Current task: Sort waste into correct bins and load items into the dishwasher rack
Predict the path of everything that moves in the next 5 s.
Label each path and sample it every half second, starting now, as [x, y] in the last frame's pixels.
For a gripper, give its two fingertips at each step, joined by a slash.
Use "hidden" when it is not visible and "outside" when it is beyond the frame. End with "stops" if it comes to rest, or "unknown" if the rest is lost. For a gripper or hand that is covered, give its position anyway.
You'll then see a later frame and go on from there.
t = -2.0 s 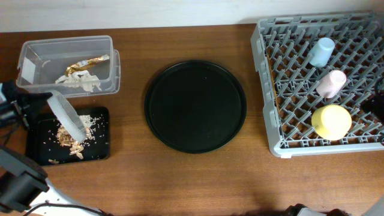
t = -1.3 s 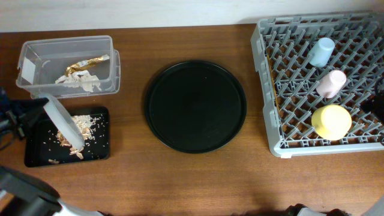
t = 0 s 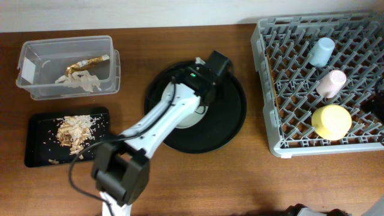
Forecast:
light grey plate: [186, 104] [194, 108] [194, 108] [194, 108] [194, 108] [194, 108] [194, 108] [194, 108] [194, 108] [199, 103] [223, 77]
left gripper: [209, 98]/[206, 101] [217, 103]/[213, 106] [158, 78]/[141, 90] [100, 78]/[78, 98] stops
right gripper: outside outside outside outside [333, 93]/[346, 116] [232, 91]/[234, 78] [215, 104]/[218, 96] [208, 108]/[213, 102] [209, 109]/[212, 104] [214, 103]/[217, 99] [242, 73]/[245, 69]

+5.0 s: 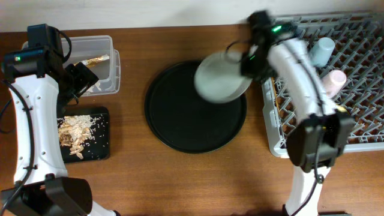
light grey plate: [223, 77] [294, 47] [292, 44] [286, 46] [286, 46] [286, 46] [281, 42] [277, 38] stops
right gripper: [242, 73]/[245, 69] [308, 65]/[310, 60] [293, 61]/[296, 57] [282, 61]/[286, 58] [279, 47]/[290, 52] [323, 40]/[336, 50] [317, 47]/[333, 59] [311, 55]/[330, 68] [302, 116]/[312, 137] [279, 153]/[287, 175] [271, 139]/[284, 157]

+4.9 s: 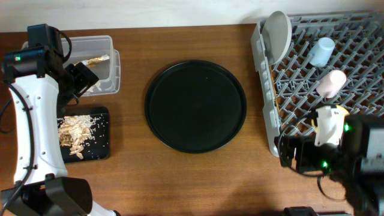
left gripper: [99, 79]/[77, 99] [99, 79]/[77, 99] [99, 79]/[77, 99] [99, 79]/[77, 99] [99, 79]/[77, 99] [105, 92]/[81, 110] [111, 104]/[85, 121] [116, 130]/[89, 142] [128, 136]/[96, 141] [134, 136]/[101, 137] [135, 136]/[101, 137]
right gripper: [276, 139]/[283, 165] [252, 137]/[286, 125] [259, 135]/[293, 127] [266, 133]/[301, 129] [273, 130]/[309, 130] stops

